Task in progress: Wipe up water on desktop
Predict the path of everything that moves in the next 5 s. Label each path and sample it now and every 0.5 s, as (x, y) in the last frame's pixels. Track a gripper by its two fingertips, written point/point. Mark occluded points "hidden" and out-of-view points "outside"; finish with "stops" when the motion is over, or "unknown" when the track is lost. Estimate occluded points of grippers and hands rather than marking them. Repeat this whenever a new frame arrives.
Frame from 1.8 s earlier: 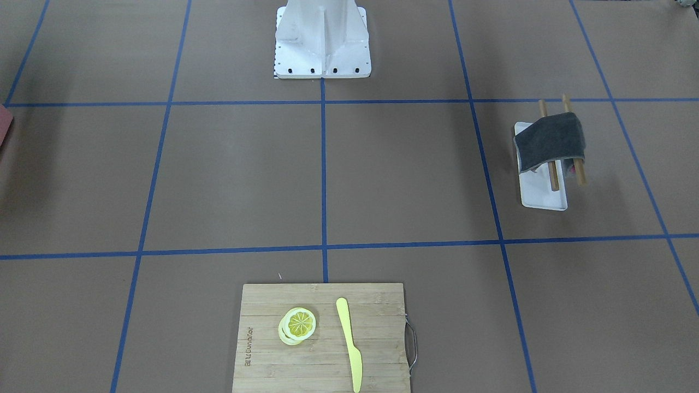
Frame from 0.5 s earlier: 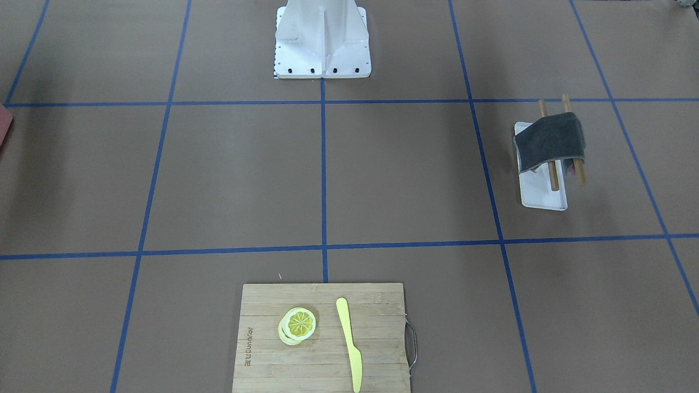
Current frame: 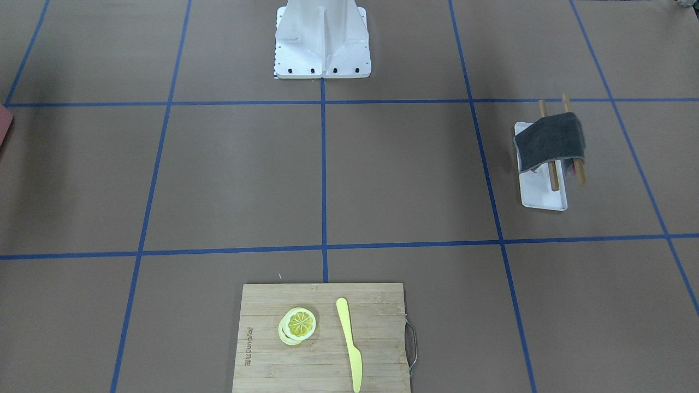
robot's left gripper: outside outside outside (683, 132)/(646, 123) (626, 141)/(593, 131) (608, 143)/(587, 136) (599, 143)/(579, 136) (588, 143)/(577, 138) (585, 142)/(579, 139) stops

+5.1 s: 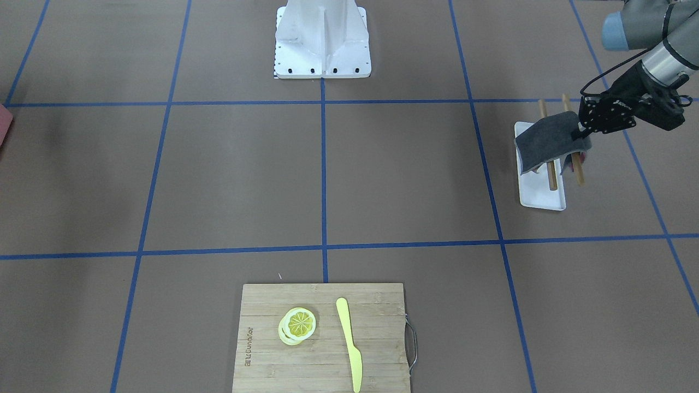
dark gray cloth: (552, 142) (547, 154) (542, 167) (537, 179) (486, 178) (433, 167) (379, 138) (347, 118) (341, 109) (328, 113) (309, 127)
robot's left gripper: (583, 138)/(582, 137) (593, 139)/(592, 138) (582, 153)/(581, 153) (556, 165)/(555, 165) (489, 163)/(489, 163) (416, 145)/(415, 145) (381, 123)/(380, 123) (360, 98)/(359, 98) (356, 92)/(355, 92) stops
robot's right gripper: outside outside outside (104, 155)/(52, 181) (217, 143)/(176, 173) (293, 121)/(260, 147) (319, 106)/(290, 130) (321, 106)/(293, 128) (319, 111)/(297, 128) (310, 122)/(308, 124) (306, 125)/(305, 126)

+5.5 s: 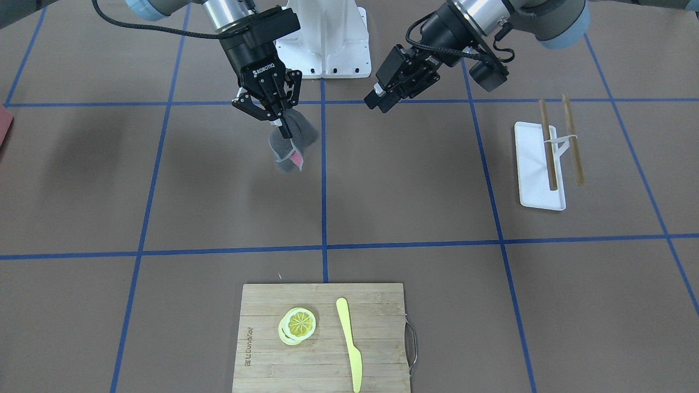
dark gray cloth: (292, 141) (256, 166) (221, 190) (181, 209) (126, 212) (81, 213) (133, 203) (186, 192) (207, 181) (170, 168) (133, 155)
robot's left gripper: (384, 108)/(373, 104) (458, 139)/(427, 129) (556, 157)/(516, 146) (697, 144)/(648, 136) outside outside stops
robot's right gripper: (292, 136)/(291, 137) (261, 156)/(260, 156) (205, 182)/(204, 182) (155, 206)/(154, 207) (110, 211)/(109, 212) (29, 198)/(28, 199) (6, 196)/(5, 196) (151, 203)/(150, 203) (238, 172)/(237, 172) (180, 148)/(179, 148) (84, 138)/(82, 138)

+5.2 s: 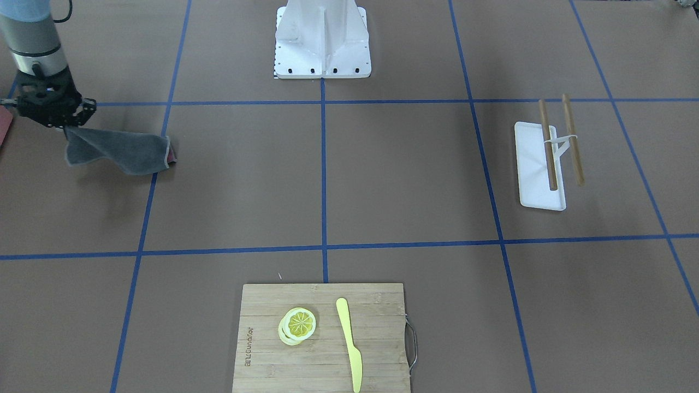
dark gray cloth: (119, 151) (130, 159) (140, 168) (156, 157) (172, 141) (182, 127) (114, 131) (71, 134) (154, 130) (237, 126) (202, 135)
robot's right gripper: (47, 140)/(45, 140) (6, 156)/(5, 156) (116, 167)/(115, 167) (241, 135)/(240, 135) (221, 114)/(220, 114) (142, 112)/(141, 112) (48, 113)/(47, 113) (18, 122)/(17, 121) (119, 134)/(117, 134) (232, 110)/(230, 110) (224, 110)/(223, 110)

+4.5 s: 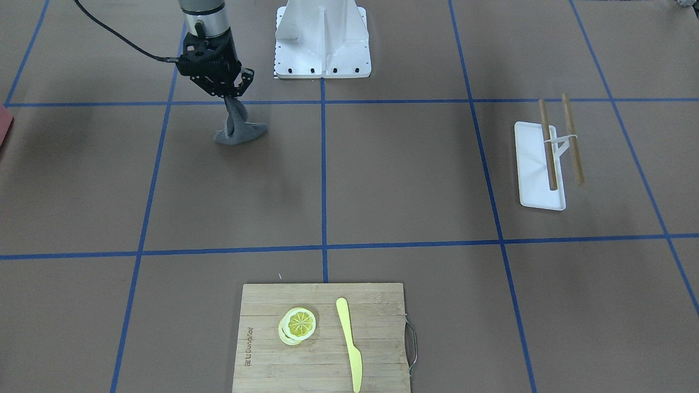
dark gray cloth: (238, 126) (202, 135) (169, 144) (175, 152) (182, 160) (187, 165) (189, 167) (192, 169) (48, 172) hidden hidden
robot's right gripper: (232, 110)/(231, 110) (223, 110)/(222, 110) (120, 118)/(119, 117) (43, 129)/(42, 129) (117, 158)/(116, 158) (243, 150)/(242, 150) (263, 130)/(262, 130) (173, 140)/(172, 140) (3, 141)/(1, 141) outside outside

